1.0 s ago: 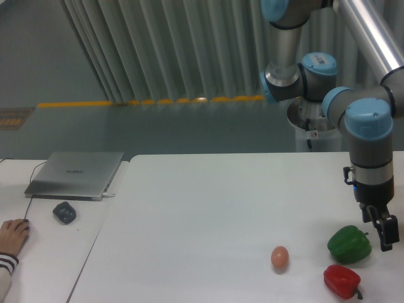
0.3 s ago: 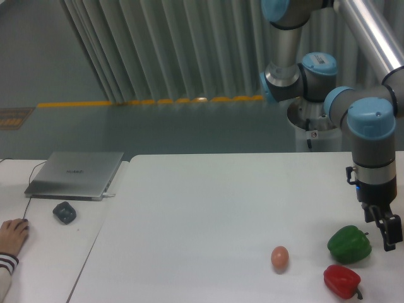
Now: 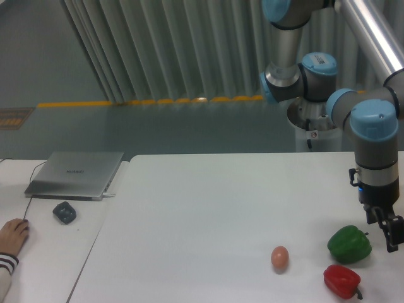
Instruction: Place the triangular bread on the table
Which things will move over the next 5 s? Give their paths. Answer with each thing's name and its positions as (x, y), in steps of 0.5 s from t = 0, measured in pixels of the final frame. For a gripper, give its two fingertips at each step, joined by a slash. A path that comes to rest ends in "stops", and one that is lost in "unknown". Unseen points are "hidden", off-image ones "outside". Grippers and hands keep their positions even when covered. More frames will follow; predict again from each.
gripper: (383, 252)/(364, 226) (399, 254)/(379, 228) outside/(392, 225) outside outside outside outside outside outside outside outside

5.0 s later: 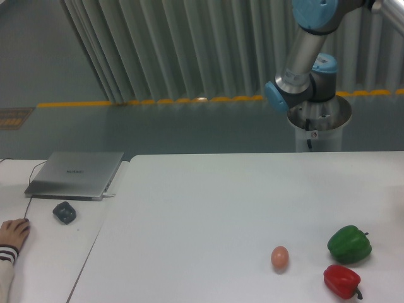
orange triangular bread: hidden hidden hidden hidden hidden (369, 220) (365, 213) (369, 213) (367, 212) stops
gripper: outside outside outside outside outside (371, 221)/(371, 220) (367, 206)/(366, 206) (369, 204)/(367, 200) (377, 220)/(363, 190) (381, 241)/(366, 214) (389, 250)/(372, 223)

